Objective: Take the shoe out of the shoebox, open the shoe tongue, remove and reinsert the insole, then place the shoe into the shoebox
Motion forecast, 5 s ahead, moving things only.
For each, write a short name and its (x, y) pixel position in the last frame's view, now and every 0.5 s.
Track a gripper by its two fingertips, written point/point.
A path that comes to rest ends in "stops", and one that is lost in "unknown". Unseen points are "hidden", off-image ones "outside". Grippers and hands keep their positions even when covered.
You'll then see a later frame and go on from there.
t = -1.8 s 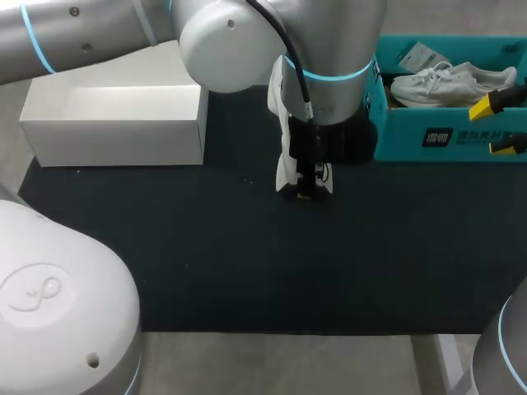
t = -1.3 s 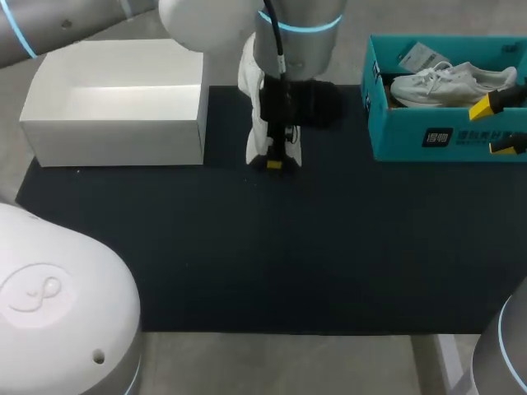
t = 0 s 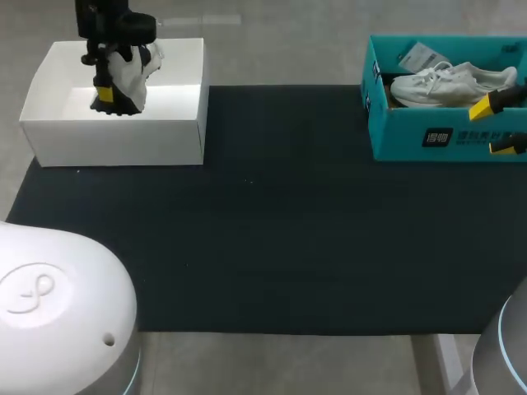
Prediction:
white sneaker with black logo: (126, 77) (87, 50) (72, 42) (71, 44) (80, 55) (90, 67) (97, 72) (96, 81) (102, 97) (108, 112) (114, 123)
robot's left gripper: (112, 97)/(110, 100) (63, 75)/(59, 78) (33, 66)/(28, 69) (25, 70)/(19, 72) (22, 71)/(14, 72) (16, 70)/(9, 70) (32, 72)/(26, 71) (34, 73)/(28, 72) (43, 90)/(37, 89) (53, 116)/(47, 114) (57, 133)/(51, 132)

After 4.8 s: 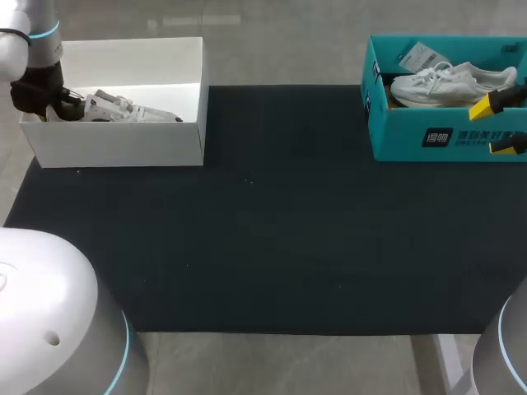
robot's left gripper: (55, 126)/(50, 124) (64, 141)/(52, 136) (74, 121)/(39, 112) (69, 82)/(30, 81) (57, 51)/(13, 58) (55, 45)/(10, 53) stops
robot's right gripper: (469, 118)/(487, 148) (469, 118)/(488, 148) (469, 118)/(487, 148) (469, 118)/(488, 148) (469, 118)/(487, 148) (469, 118)/(487, 148) (469, 118)/(488, 148) (501, 103)/outside (508, 82)/outside (508, 81)/outside (512, 73)/outside

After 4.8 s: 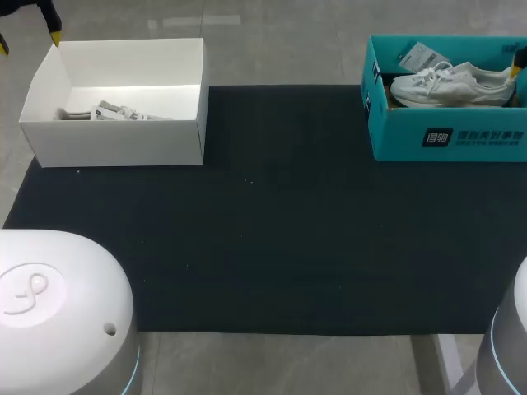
white sneaker: (453, 88) (453, 88) (453, 88) (453, 88) (453, 88) (453, 88) (453, 88) (457, 85) (461, 73) (465, 58) (468, 41)
robot's right gripper: (511, 77)/outside (507, 71)/outside (503, 68)/outside (498, 67)/outside (496, 76)/outside (492, 82)/outside (489, 90)/(523, 94) (503, 95)/(514, 95) (510, 94)/(514, 94) (518, 73)/(523, 73) outside

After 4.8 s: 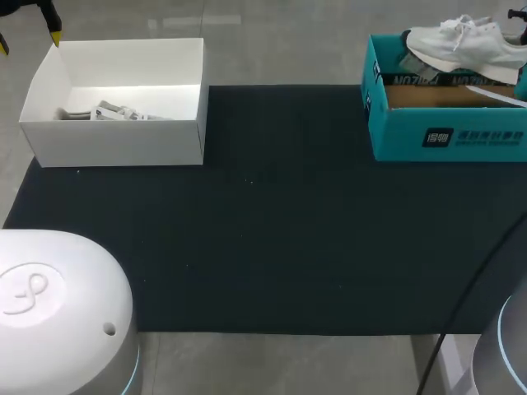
white sneaker: (467, 49) (470, 27) (465, 31) (458, 42) (451, 52) (436, 65) (418, 79) (385, 100) (359, 127) (337, 151) (324, 174)
robot's right gripper: (525, 59)/outside outside outside outside (525, 49)/outside (523, 50)/outside (494, 72)/(500, 72) (463, 97)/(469, 98) (435, 125)/(442, 126) (418, 150)/(425, 151) (404, 171)/(410, 171)

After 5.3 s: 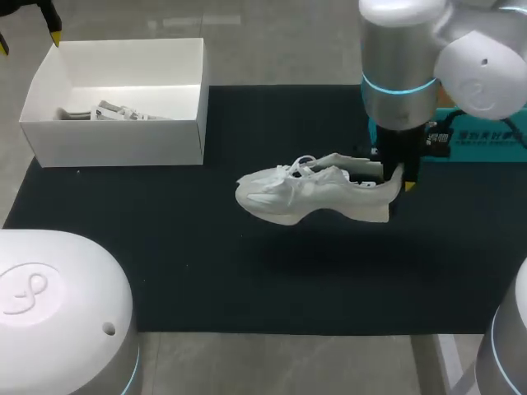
white sneaker: (319, 190) (306, 205) (307, 218) (312, 228) (316, 236) stops
robot's right gripper: (397, 187)/(404, 188) (378, 203)/(384, 204) (379, 219)/(385, 219) (385, 232)/(391, 233) (387, 240)/(393, 241) (377, 231)/(407, 236) (361, 191)/(406, 195) (356, 153)/(401, 145) (361, 157)/(396, 136) (369, 155)/(397, 134) (371, 161)/(386, 128)

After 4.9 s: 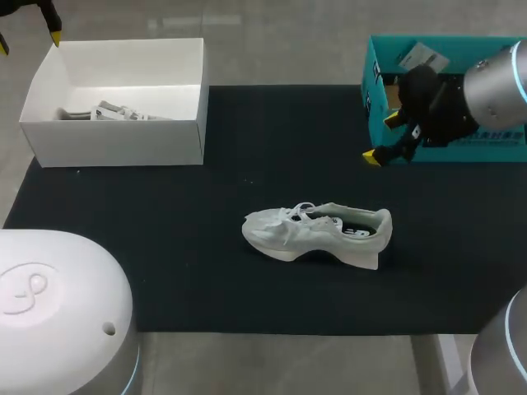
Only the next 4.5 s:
robot's left gripper: (55, 45)/(10, 53) (55, 45)/(10, 53) (55, 45)/(10, 53) (55, 45)/(10, 53) (55, 45)/(10, 53) (55, 45)/(10, 53) (55, 45)/(10, 53) (55, 45)/(10, 53) (55, 47)/(10, 57) (48, 51)/(4, 71)
robot's right gripper: (368, 158)/(386, 128) (381, 164)/(387, 128) (399, 211)/(405, 175) (397, 252)/(402, 217) (385, 256)/(389, 222) (364, 257)/(367, 225) (359, 261)/(360, 232) stops

